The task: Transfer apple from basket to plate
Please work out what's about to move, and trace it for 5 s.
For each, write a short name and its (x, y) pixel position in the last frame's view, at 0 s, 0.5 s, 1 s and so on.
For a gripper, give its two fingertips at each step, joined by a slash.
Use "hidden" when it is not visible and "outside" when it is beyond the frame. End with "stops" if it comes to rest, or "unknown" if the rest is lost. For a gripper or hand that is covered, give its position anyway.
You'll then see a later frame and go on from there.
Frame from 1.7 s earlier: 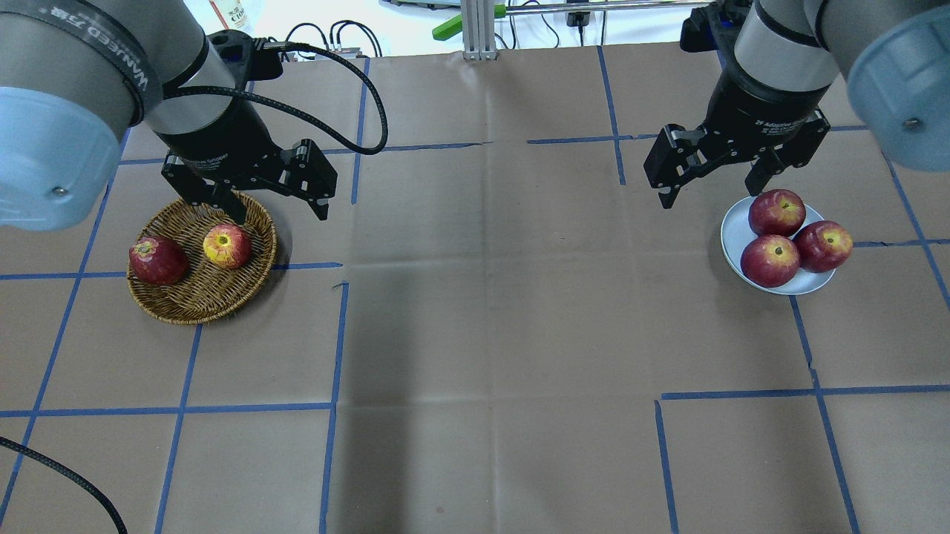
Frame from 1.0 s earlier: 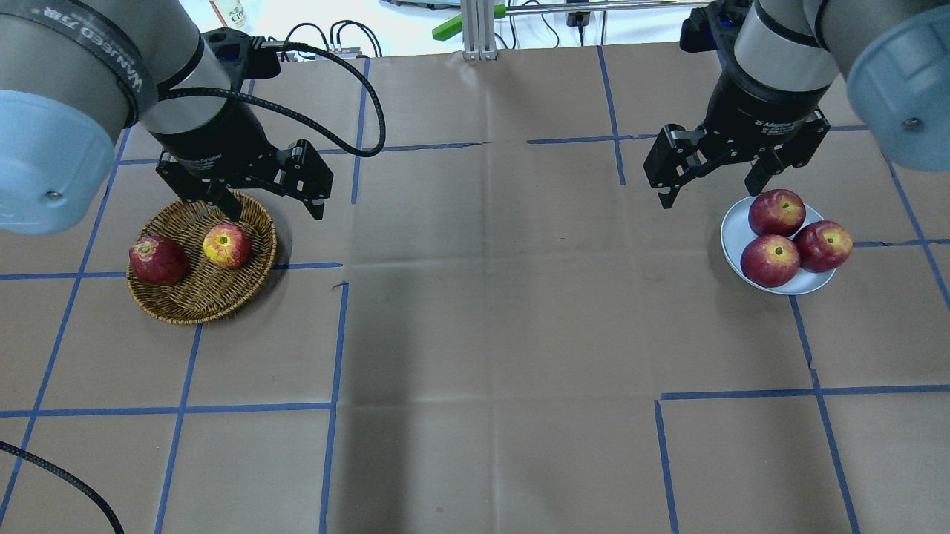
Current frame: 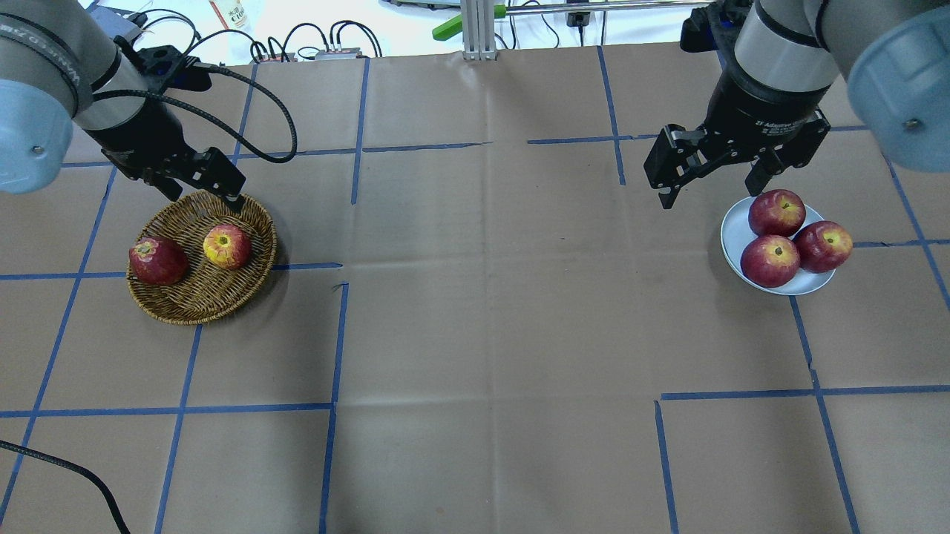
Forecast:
yellow-red apple: (226, 245) (226, 245) (226, 245) (226, 245) (226, 245) (226, 245) (219, 247) (215, 239) (269, 227) (352, 222) (430, 224)
robot's left gripper: (179, 197)/(237, 207) (165, 199)/(214, 211) (189, 210)/(233, 222) (201, 225)/(243, 236) (210, 234)/(251, 245) (212, 237)/(253, 248) (205, 241)/(245, 252) (208, 241)/(236, 248) (246, 221)/(278, 226) (368, 227)/(402, 230) (461, 219)/(494, 222)

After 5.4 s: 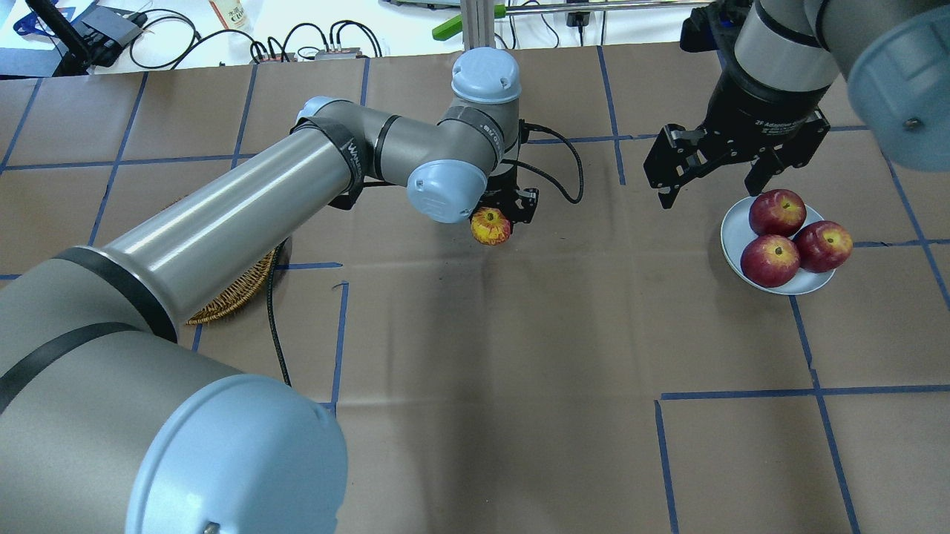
robot's left gripper: (473, 224)/(505, 228) (469, 238)/(500, 243) (466, 243)/(500, 247) (457, 222)/(508, 227) (366, 170)/(427, 175) (229, 166)/(301, 169) (194, 173)/(272, 177) (181, 177)/(261, 182) stops
robot's right gripper: (667, 201)/(746, 190) (667, 201)/(746, 190) (667, 201)/(746, 190) (667, 201)/(747, 190) (667, 201)/(747, 190) (665, 198)/(745, 187) (630, 193)/(708, 184) (549, 199)/(621, 192) (473, 219)/(535, 216) (455, 234)/(510, 232) (466, 236)/(518, 234)

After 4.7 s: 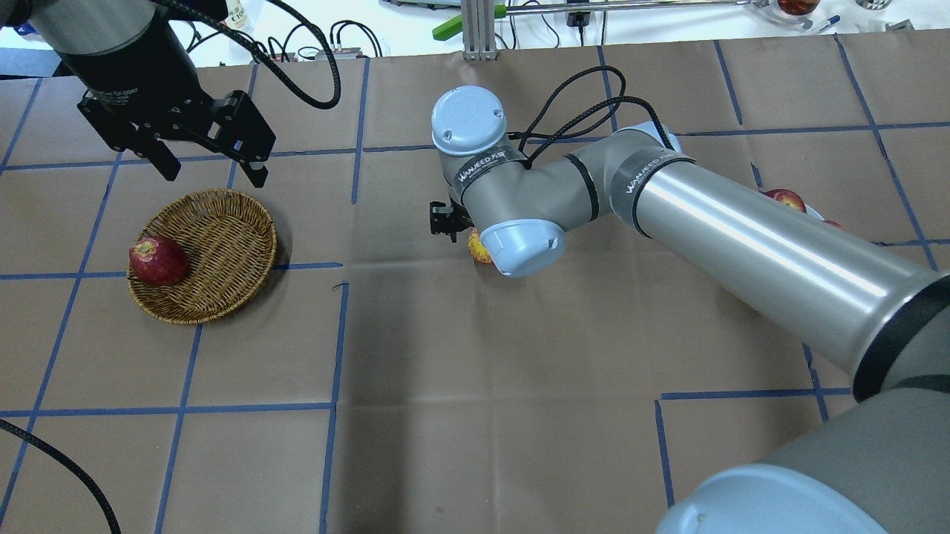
yellow-red apple: (488, 240) (488, 240) (488, 240) (488, 240) (493, 232) (538, 213) (644, 191) (755, 193) (824, 208) (820, 213) (813, 218)
robot's left gripper: (178, 176)/(259, 182) (184, 176)/(264, 182) (187, 179)/(266, 185) (188, 183)/(267, 189) (188, 184)/(267, 190) (189, 186)/(268, 191) (190, 185)/(268, 191) (189, 184)/(268, 190) (192, 180)/(270, 185) (196, 188)/(274, 193) (195, 190)/(273, 196)
robot's right gripper: (459, 235)/(512, 232) (467, 239)/(519, 236) (466, 242)/(515, 240) (467, 243)/(514, 240) (475, 237)/(509, 235) (503, 213)/(539, 211) (622, 193)/(662, 186) (754, 193)/(795, 183) (797, 212)/(834, 204) (794, 217)/(829, 208) (791, 223)/(826, 215)

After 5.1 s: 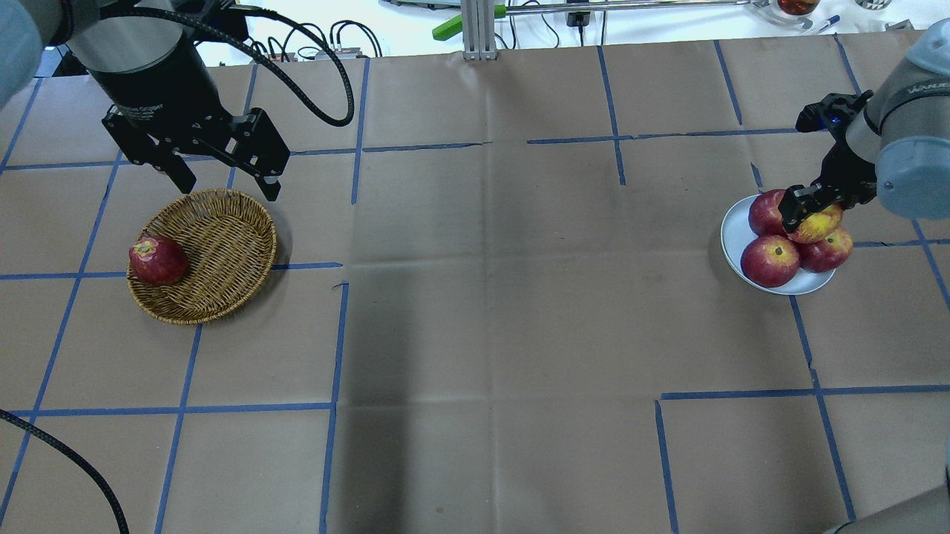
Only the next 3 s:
robot's left gripper: (193, 189)/(271, 195) (188, 182)/(268, 188) (190, 184)/(270, 189) (187, 181)/(268, 185) (181, 169)/(264, 174) (182, 176)/(265, 181) (185, 181)/(267, 186)
robot's right gripper: (791, 224)/(826, 216) (792, 219)/(847, 205) (825, 166)/(890, 150) (746, 145)/(822, 131) (646, 179)/(725, 164) (668, 179)/(747, 167) (673, 175)/(754, 163)

